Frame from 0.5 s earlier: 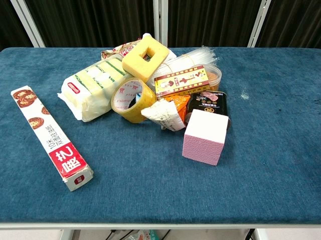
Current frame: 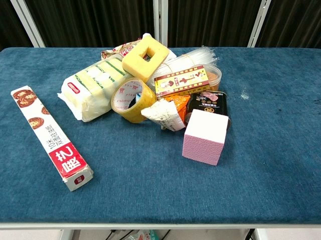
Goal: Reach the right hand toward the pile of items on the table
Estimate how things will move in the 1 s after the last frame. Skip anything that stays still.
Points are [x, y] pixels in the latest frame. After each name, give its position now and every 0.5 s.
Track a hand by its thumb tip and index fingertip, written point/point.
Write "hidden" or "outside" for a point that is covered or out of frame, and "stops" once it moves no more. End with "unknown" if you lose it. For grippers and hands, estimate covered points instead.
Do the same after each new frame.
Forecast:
five-fingered robot hand: outside [256, 148]/[192, 103] [220, 149]/[180, 127]

